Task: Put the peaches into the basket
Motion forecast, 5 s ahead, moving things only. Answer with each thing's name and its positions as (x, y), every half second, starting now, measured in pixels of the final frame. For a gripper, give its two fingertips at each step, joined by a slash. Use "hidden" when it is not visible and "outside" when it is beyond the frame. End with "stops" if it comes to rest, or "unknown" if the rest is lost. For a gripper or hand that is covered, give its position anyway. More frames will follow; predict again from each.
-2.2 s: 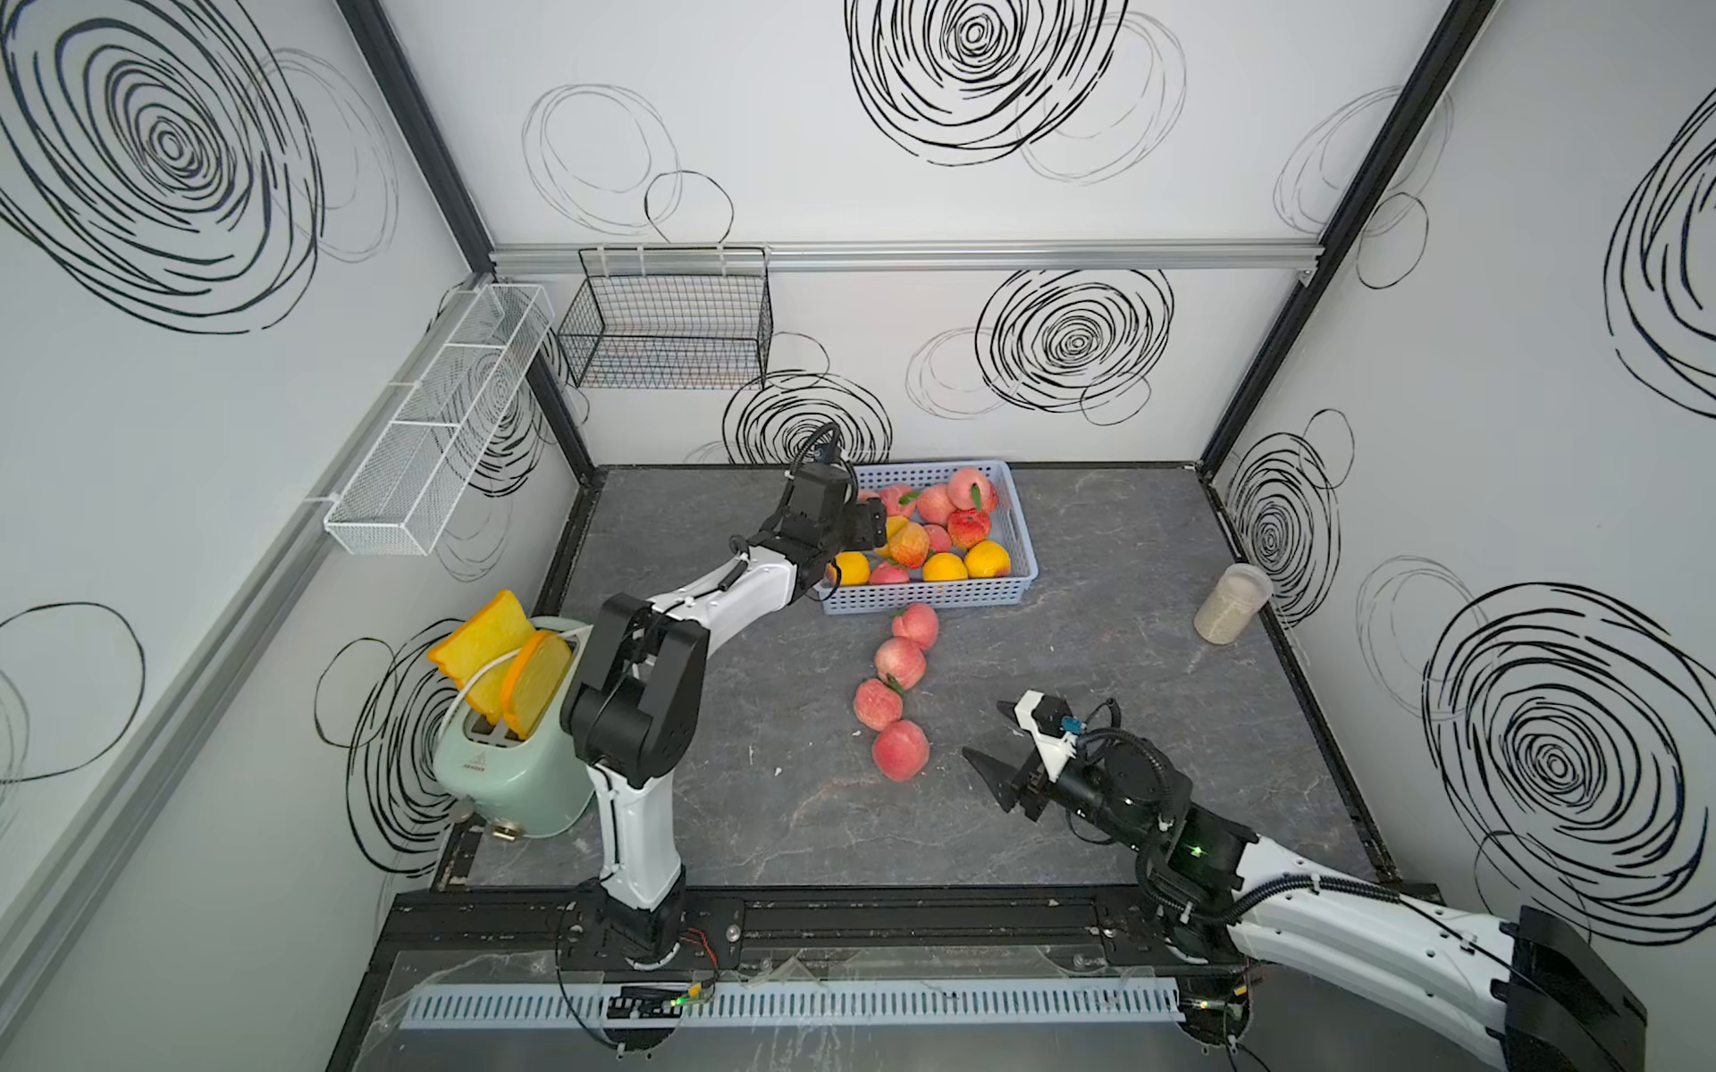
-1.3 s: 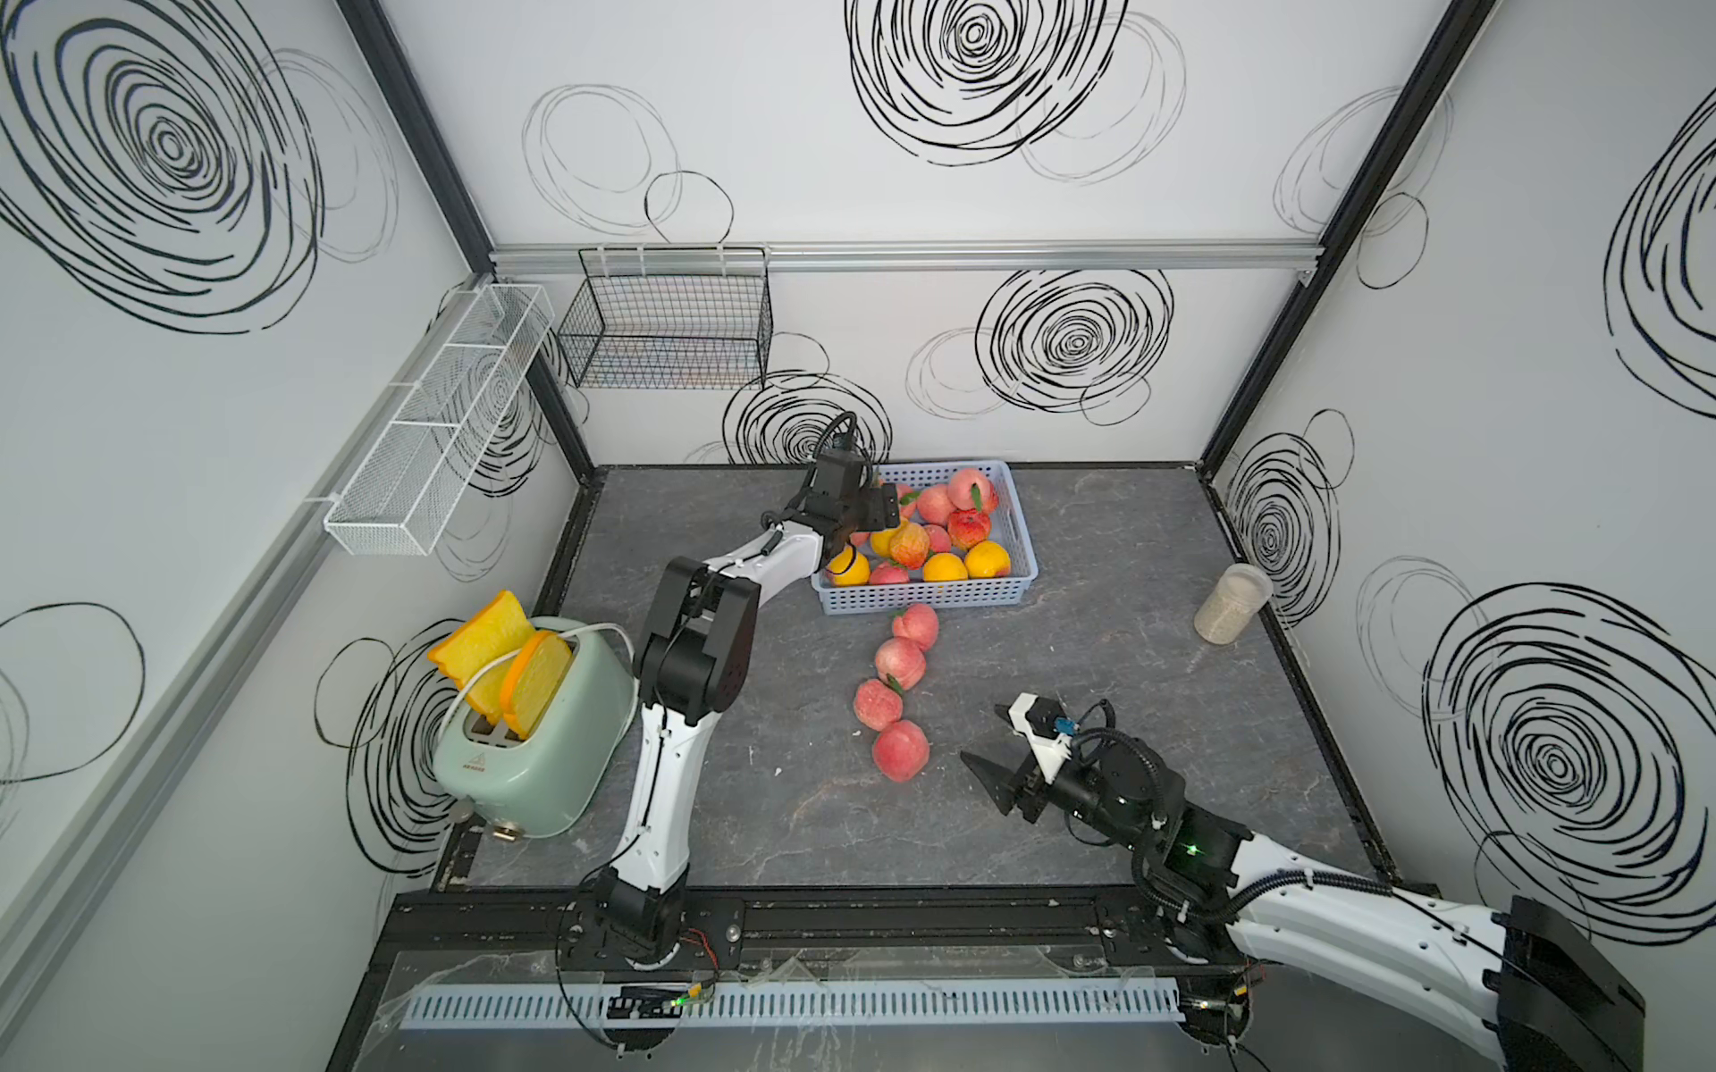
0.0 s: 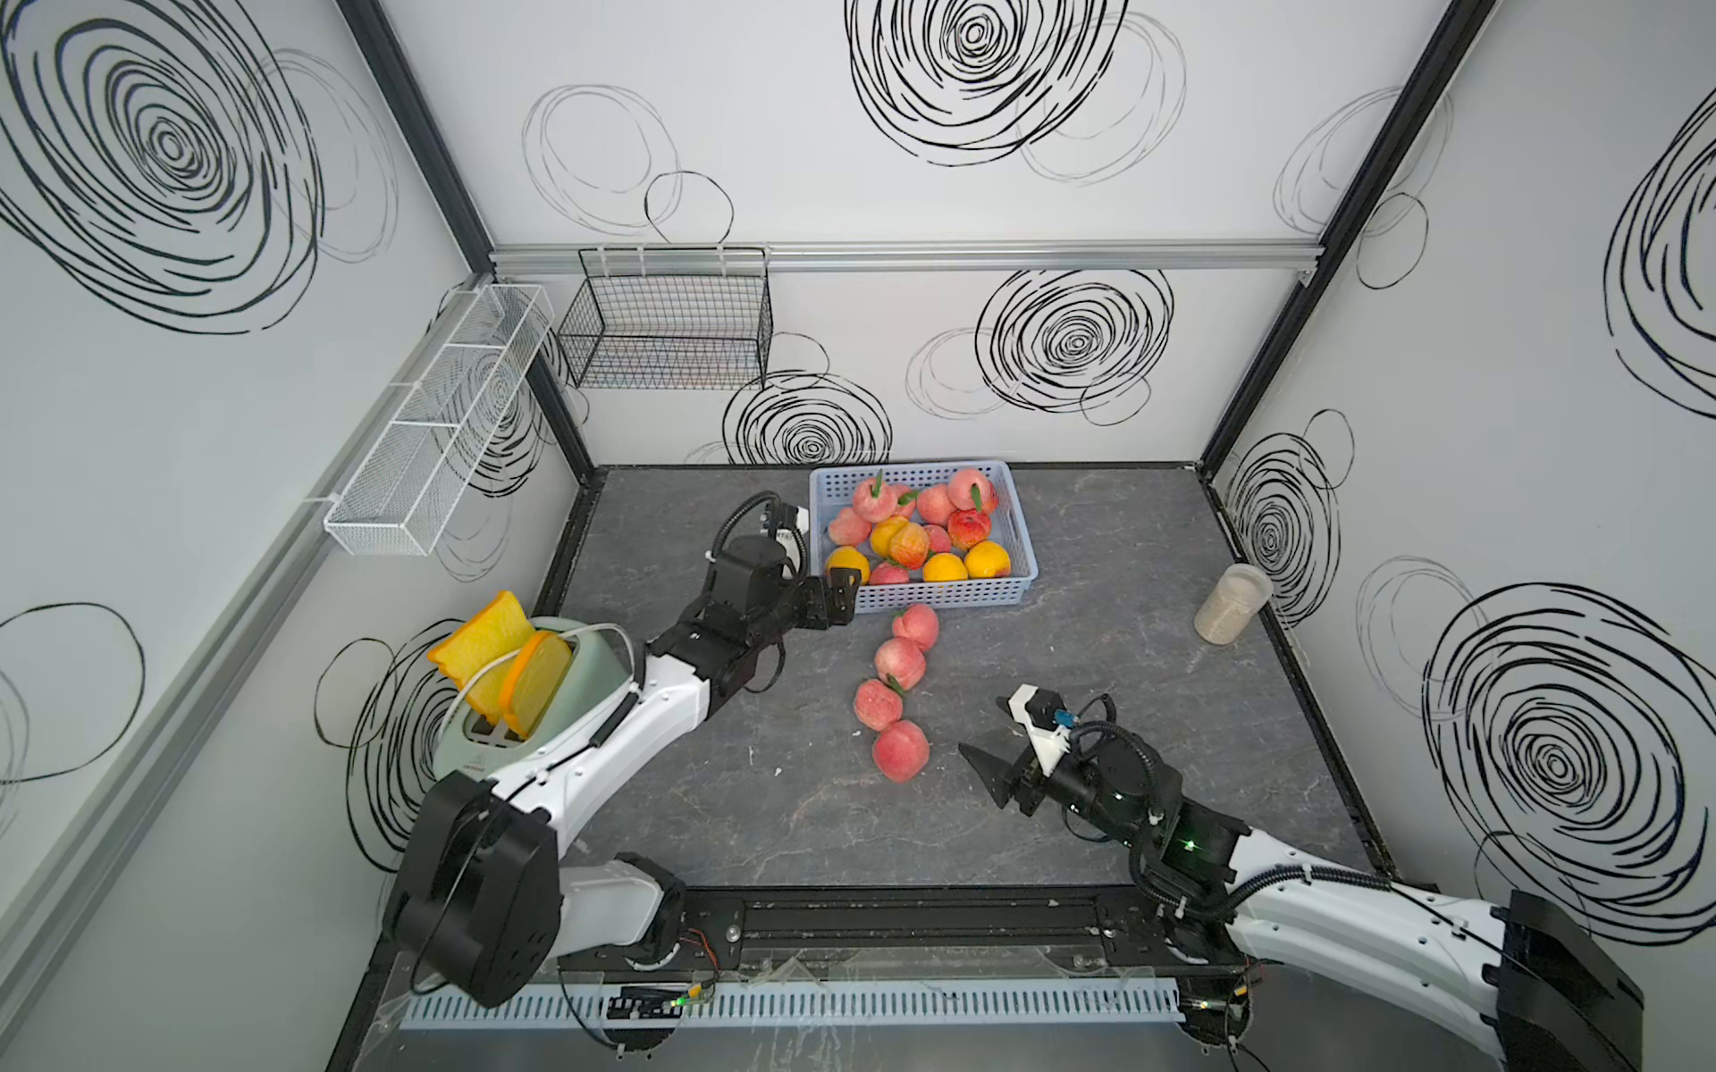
pink peach: (901, 750) (901, 750) (901, 750) (901, 750) (901, 750) (904, 749) (909, 746) (921, 732) (948, 684) (981, 619) (983, 559)
left gripper: (855, 616)/(855, 571) (879, 721)/(896, 683) (877, 732)/(898, 705) (868, 721)/(888, 692) (860, 711)/(880, 681) (857, 707)/(879, 677) stops
right gripper: (960, 745)/(998, 699) (947, 748)/(987, 705) (941, 764)/(987, 732) (935, 767)/(977, 742) (913, 762)/(950, 735) (898, 757)/(933, 727) (894, 754)/(927, 723) (903, 742)/(936, 713) (928, 695)/(960, 668) (960, 629)/(987, 602) (964, 569)/(986, 544)

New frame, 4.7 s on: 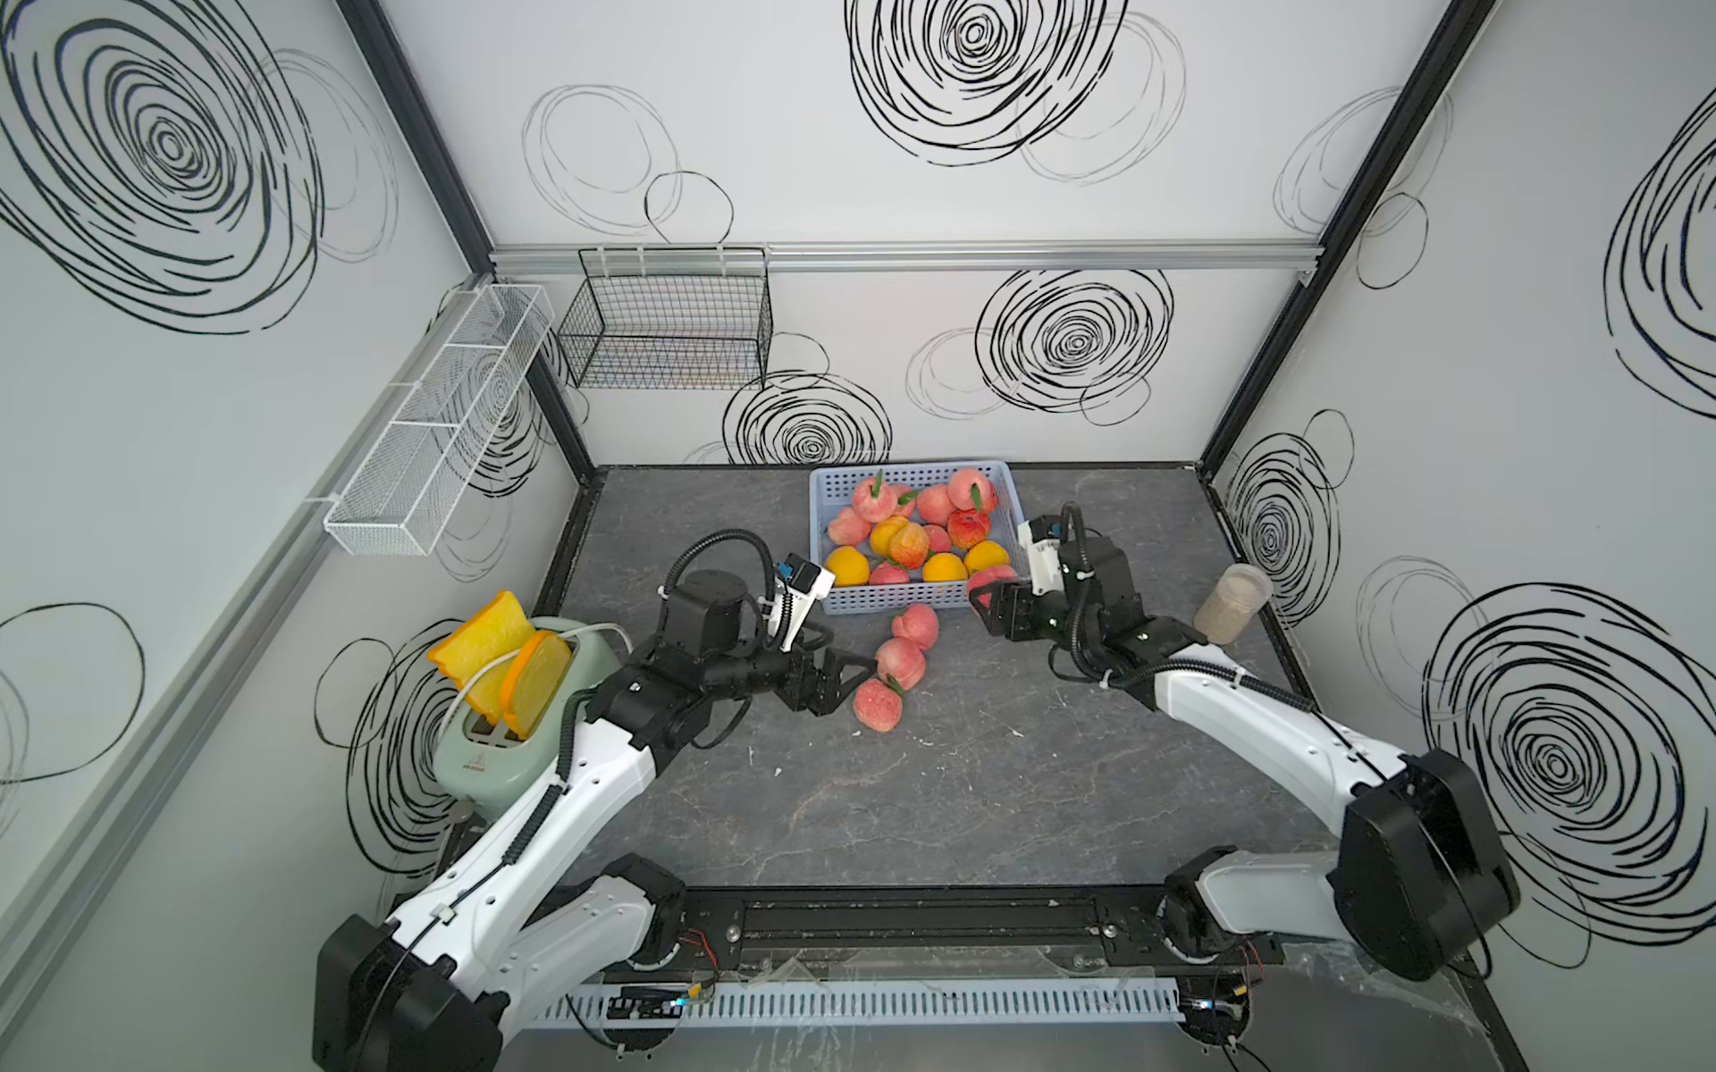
pink peach: (995, 592) (976, 536) stops
left gripper: (855, 694)/(877, 665) (855, 697)/(877, 665) (855, 697)/(877, 665) (855, 695)/(875, 663) (852, 688)/(870, 656) (850, 688)/(864, 652) (880, 719)/(891, 677) (893, 737)/(904, 691) (890, 734)/(898, 691) stops
right gripper: (973, 603)/(998, 576) (957, 547)/(979, 523) (952, 549)/(973, 523) (971, 560)/(998, 542) (991, 624)/(1030, 616) (986, 679)/(1033, 654) (978, 705)/(1024, 669) (971, 718)/(1016, 675) (963, 732)/(1008, 689) (958, 739)/(1002, 693) (954, 746)/(996, 698)

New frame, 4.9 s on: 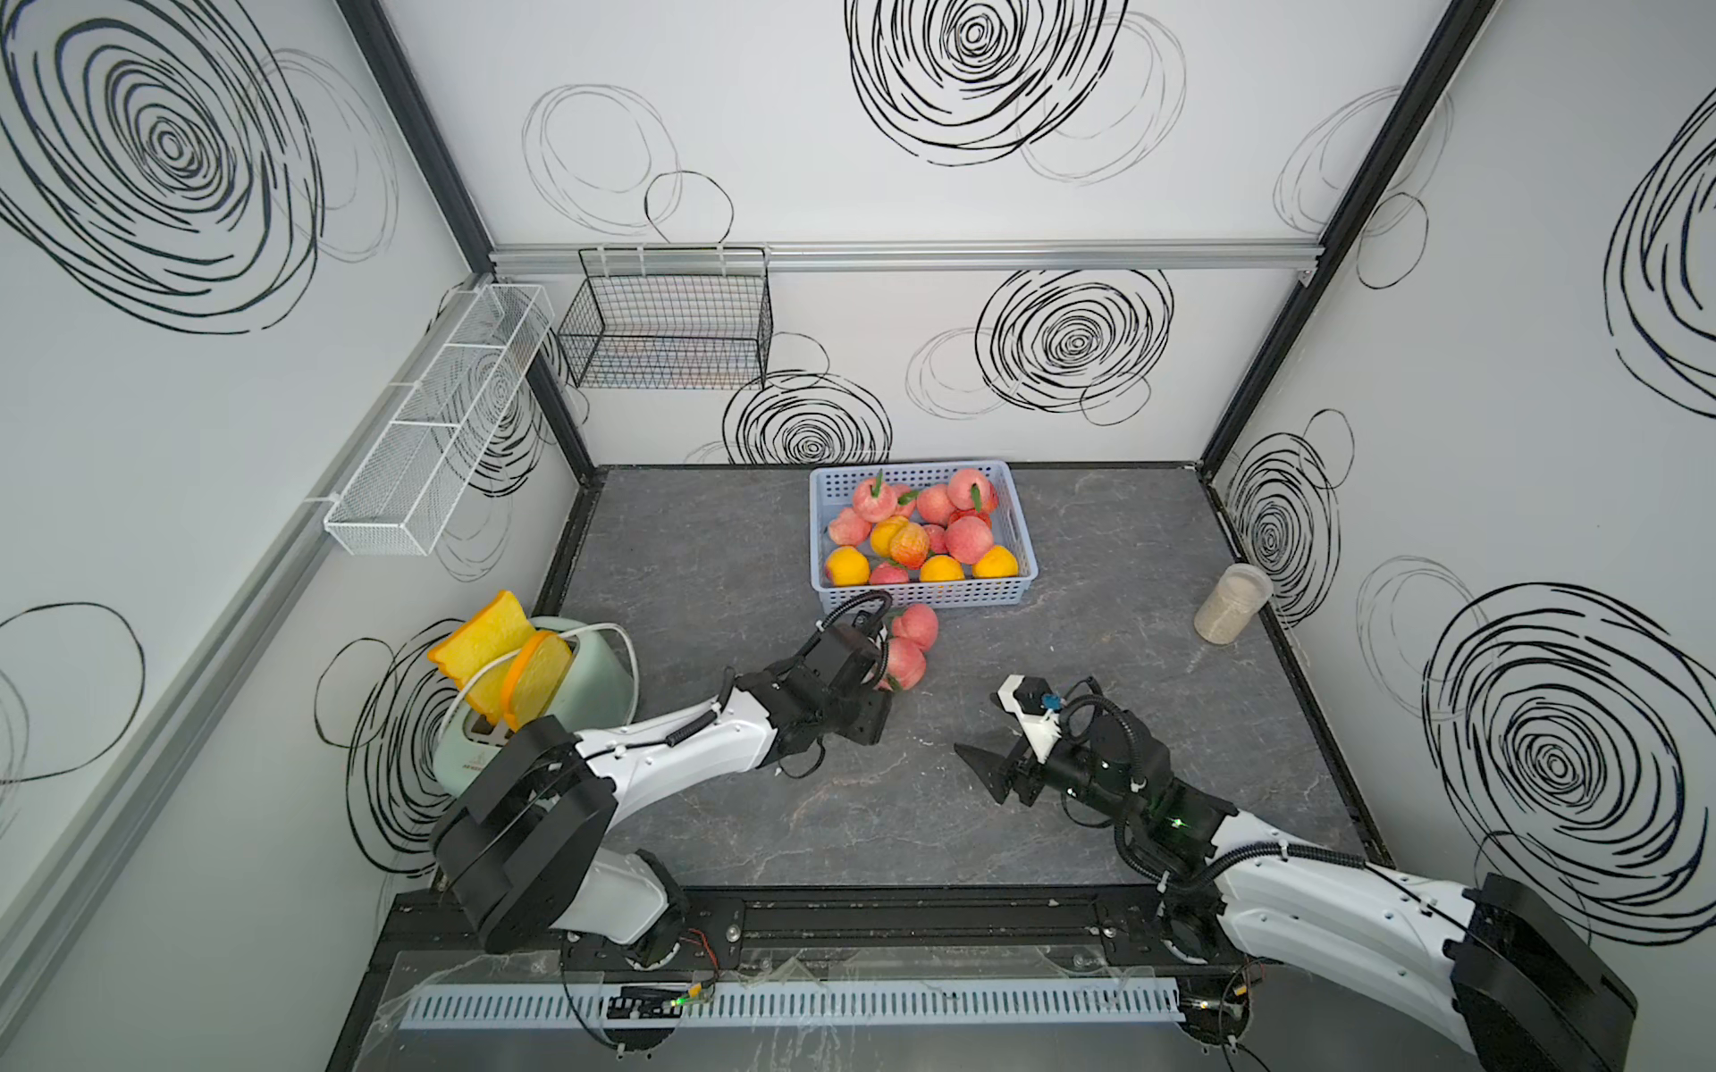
pink peach: hidden (874, 662) (858, 587) hidden hidden hidden (863, 541) stops
left gripper: (879, 737)/(890, 694) (882, 697)/(893, 654) (871, 610)/(878, 565) (873, 554)/(873, 512) (879, 563)/(879, 522) (878, 563)/(878, 520) (877, 563)/(877, 518) (869, 589)/(873, 541) (857, 632)/(868, 585) (848, 675)/(869, 637) (854, 720)/(881, 688)
right gripper: (955, 745)/(998, 697) (949, 750)/(992, 702) (949, 749)/(989, 699) (949, 746)/(989, 697) (949, 748)/(989, 697) (948, 749)/(988, 699) (947, 750)/(987, 701) (947, 749)/(987, 702) (947, 741)/(990, 697) (950, 716)/(1000, 682) (953, 675)/(995, 664)

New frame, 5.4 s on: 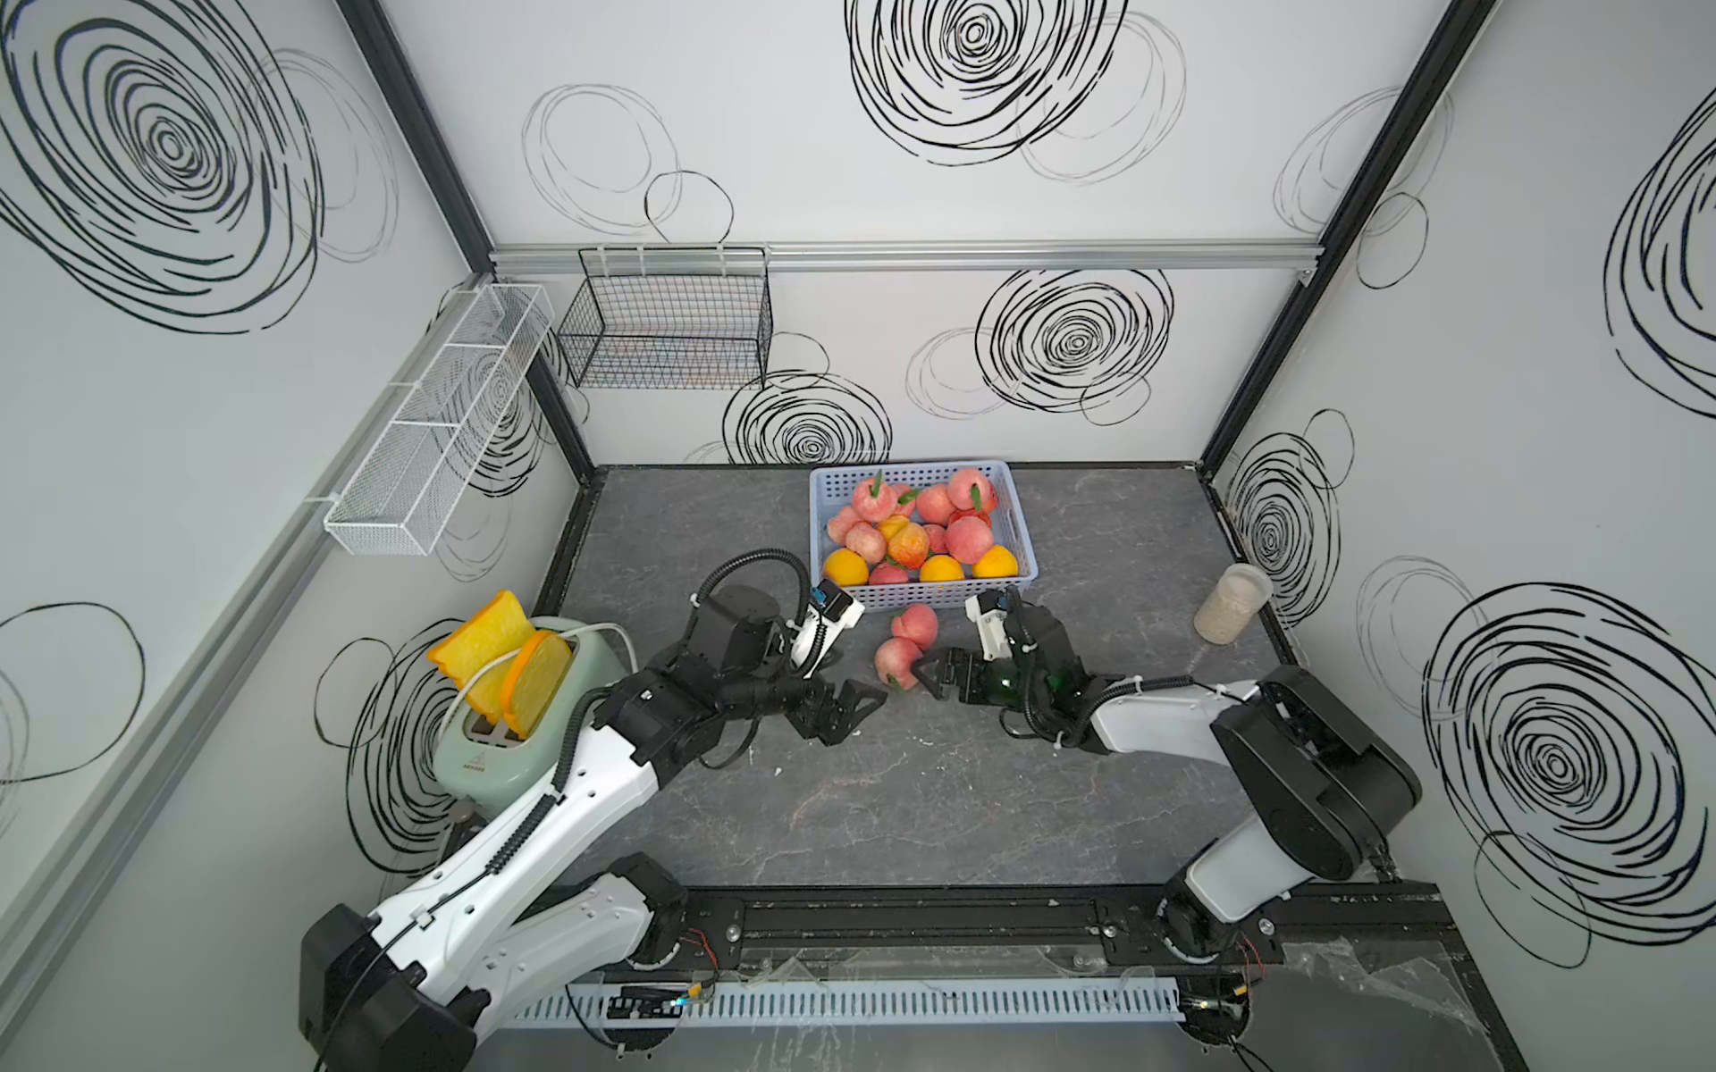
pink peach: (901, 662) (901, 662) (902, 662) (925, 644) (965, 598) (1005, 552) (985, 516) (939, 505) (925, 507) stops
right gripper: (914, 673)/(944, 651) (896, 670)/(924, 644) (881, 668)/(908, 638) (904, 652)/(930, 623) (945, 606)/(969, 579) (986, 560)/(1009, 535) (966, 524)/(989, 501) (920, 513)/(944, 492) (905, 511)/(932, 490) (910, 511)/(940, 492) (930, 532)/(962, 517)

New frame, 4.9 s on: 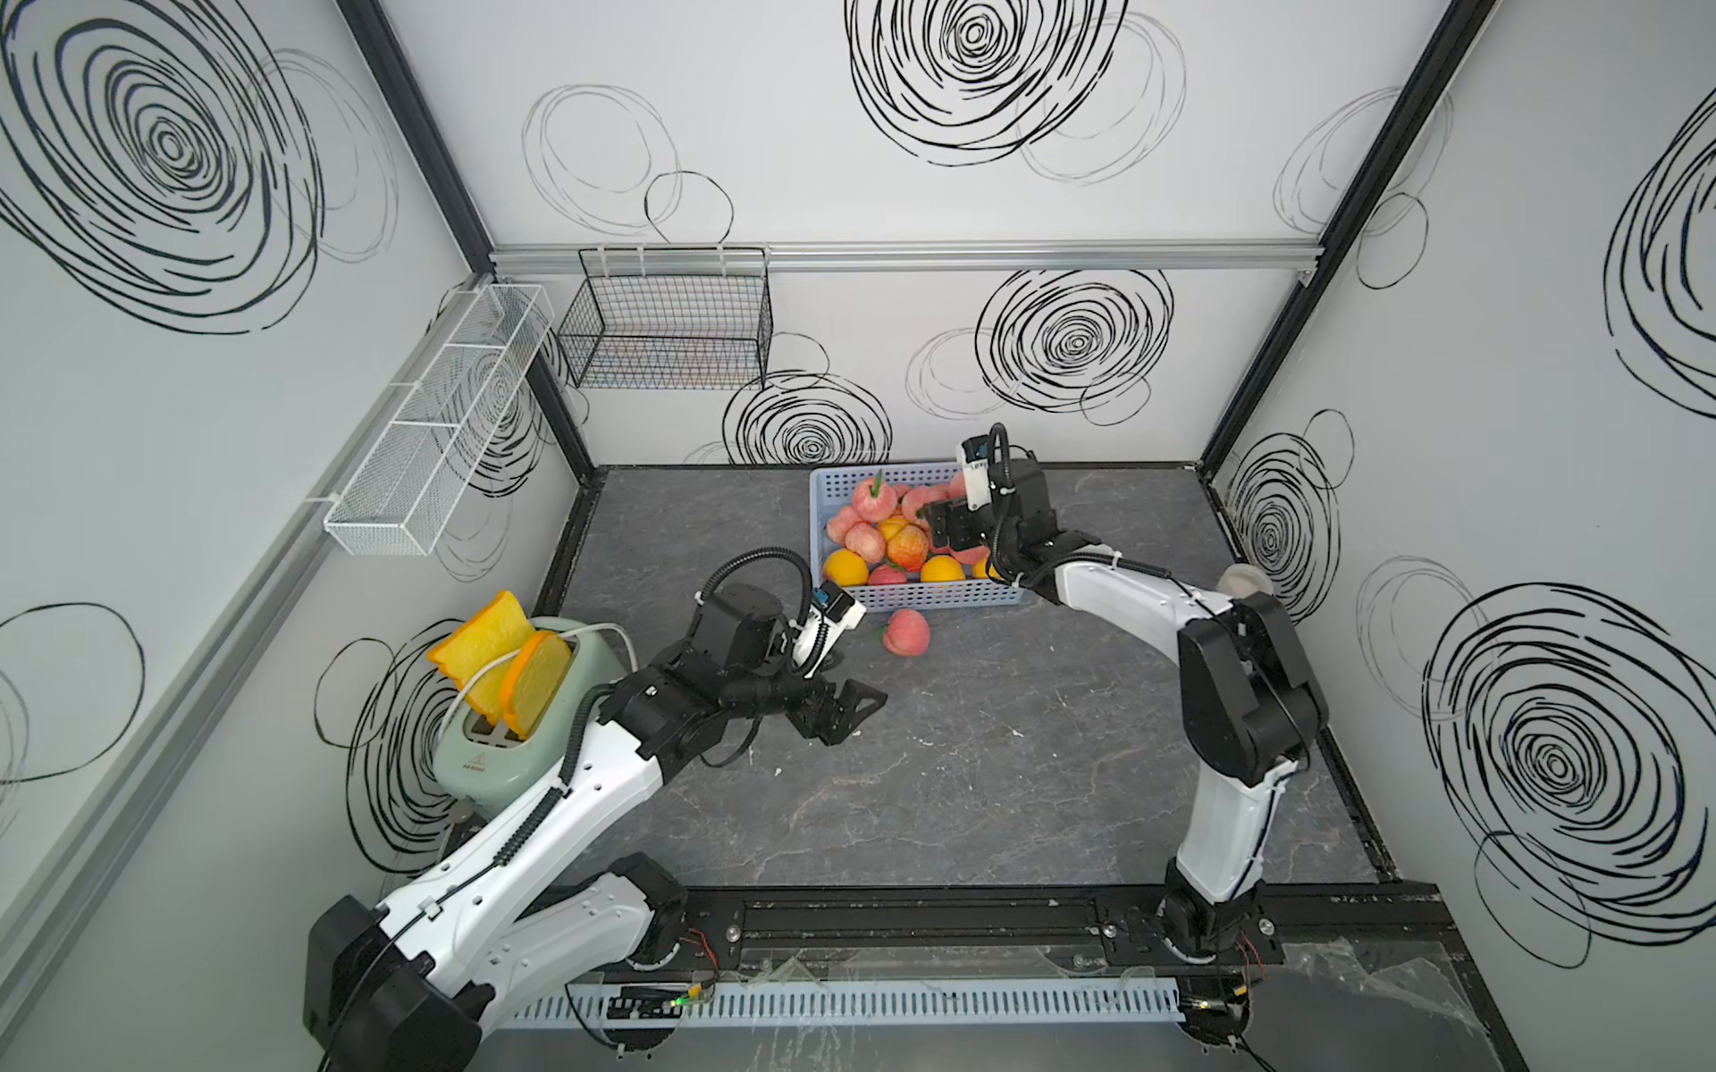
pink peach: (909, 632) (909, 632) (909, 632) (909, 632) (909, 632) (909, 632) (909, 632) hidden (905, 613) (904, 567) (881, 561)
left gripper: (858, 726)/(888, 697) (847, 710)/(877, 678) (853, 699)/(879, 662) (897, 691)/(910, 650) (923, 682)/(923, 637) (935, 665)/(926, 622) (933, 653)/(919, 614) (932, 651)/(916, 613) (928, 642)/(916, 601) (925, 600)/(920, 557) (901, 585)/(893, 544)
right gripper: (920, 515)/(949, 498) (973, 600)/(1013, 592) (1000, 691)/(1048, 670) (994, 699)/(1037, 675) stops

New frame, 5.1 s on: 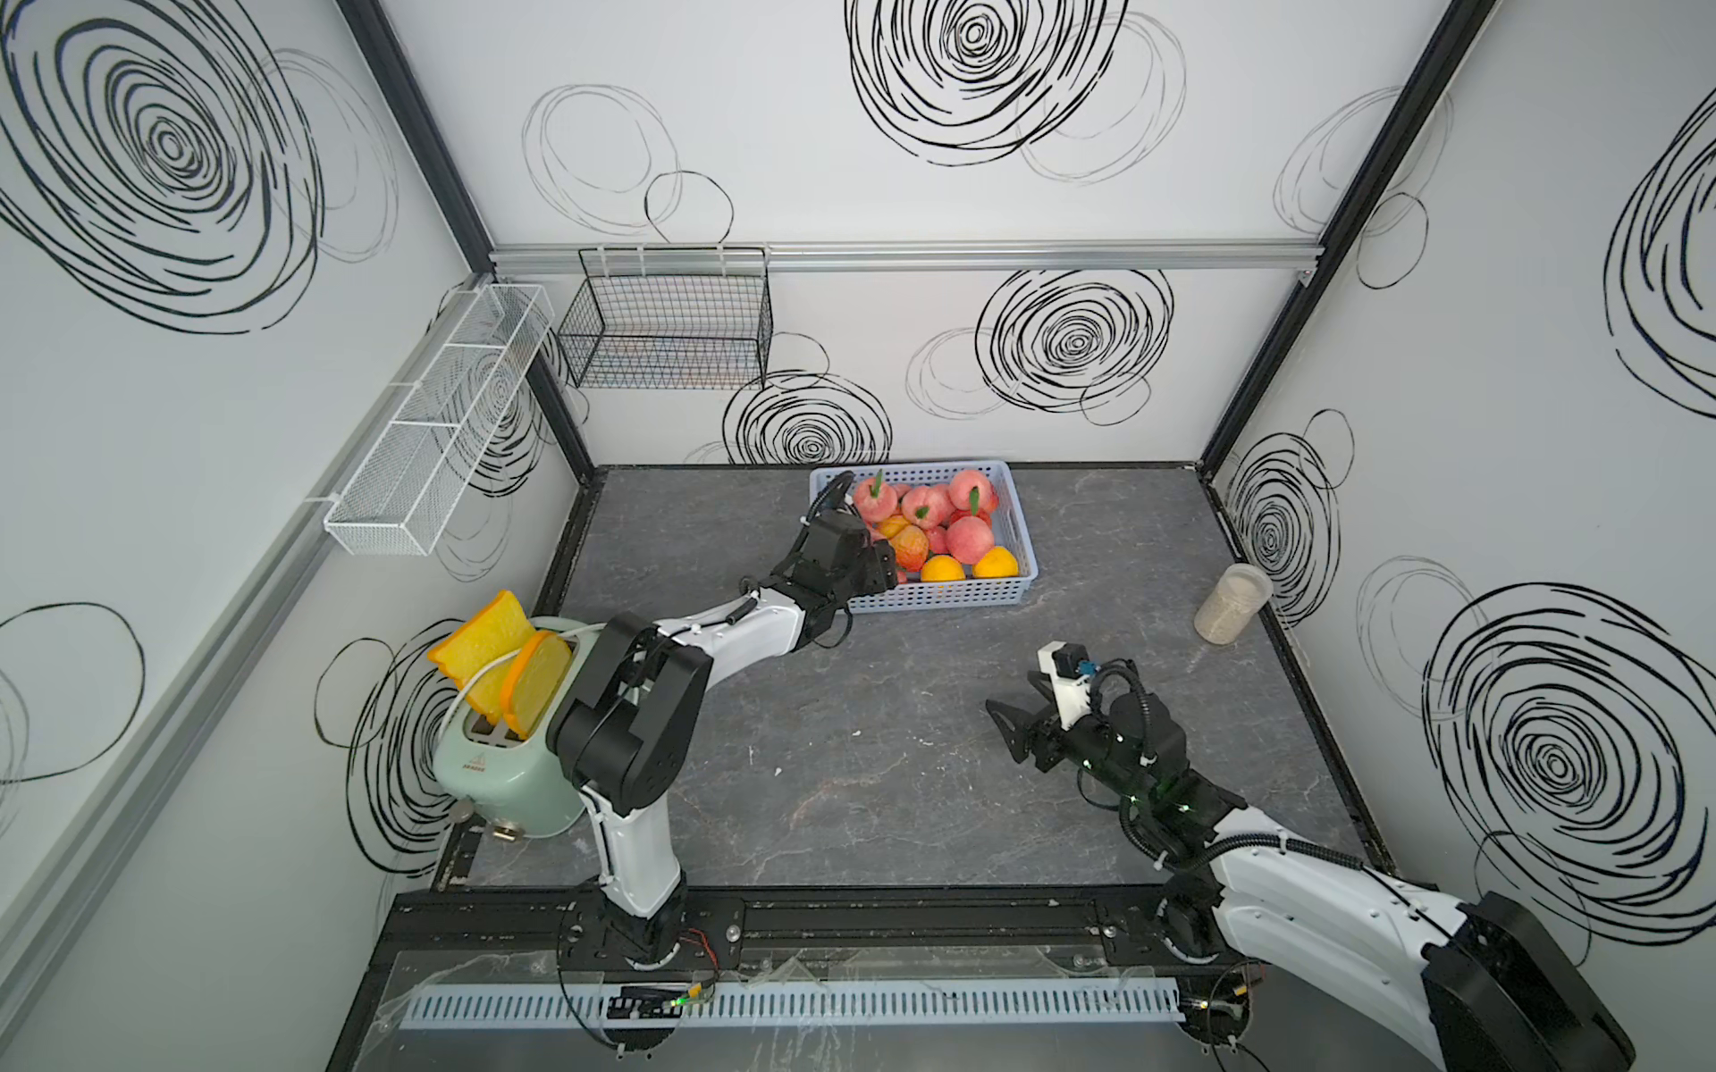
left gripper: (896, 582)/(888, 541) (897, 578)/(886, 535) (882, 592)/(876, 545) (845, 661)/(847, 610) (831, 697)/(834, 643) (811, 683)/(809, 629) (758, 665)/(751, 606) (746, 675)/(741, 616) (748, 662)/(743, 603) stops
right gripper: (984, 702)/(1030, 673) (981, 704)/(1027, 675) (986, 684)/(1030, 664) (1022, 613)/(1055, 621) (1107, 608)/(1129, 630) stops

